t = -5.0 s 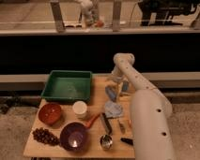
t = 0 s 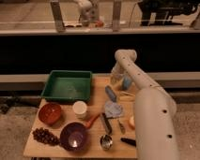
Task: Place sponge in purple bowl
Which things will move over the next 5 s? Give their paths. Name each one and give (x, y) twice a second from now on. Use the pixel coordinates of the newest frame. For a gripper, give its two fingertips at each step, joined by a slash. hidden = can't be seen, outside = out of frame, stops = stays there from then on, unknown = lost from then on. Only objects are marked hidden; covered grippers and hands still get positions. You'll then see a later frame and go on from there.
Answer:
blue-gray sponge: (111, 94) (111, 94) (111, 94) (111, 94) (111, 93) (111, 93) (112, 92) (112, 91) (112, 91) stops
robot's right gripper: (119, 87)/(107, 78) (119, 87)/(106, 78) (120, 87)/(106, 78) (119, 87)/(103, 81) (118, 90)/(103, 86) (114, 90)/(107, 89) (112, 89)/(109, 89) (112, 87)/(111, 87) (113, 85)/(112, 85) (114, 84)/(112, 84) (114, 83)/(112, 83)

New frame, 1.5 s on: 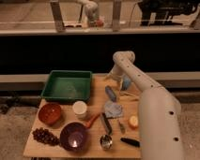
blue-gray sponge: (111, 94) (111, 93) (111, 93) (112, 92) (112, 91) (112, 91) (113, 90) (113, 90) (110, 91) (106, 93) (103, 94)
robot's right gripper: (119, 87)/(103, 81) (118, 90)/(103, 86) (114, 90)/(107, 89) (112, 89)/(109, 89) (112, 87)/(111, 87) (113, 85)/(112, 85) (114, 84)/(112, 84) (114, 83)/(112, 83) (112, 81)/(110, 82) (109, 81)/(107, 81) (106, 82)/(104, 82)

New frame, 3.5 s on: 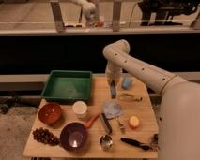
blue-gray sponge: (113, 90) (110, 91) (106, 93) (103, 94) (100, 96) (96, 97) (93, 99) (90, 100) (86, 102) (83, 103) (79, 105)
robot's right gripper: (114, 83)/(112, 83) (112, 81)/(110, 82) (109, 81)/(107, 81) (106, 82)/(104, 82) (101, 83)/(100, 84) (96, 86)/(94, 86) (92, 88)/(90, 88) (88, 91)/(87, 91) (84, 93)/(83, 94) (80, 95)/(79, 96) (76, 99)/(75, 100)

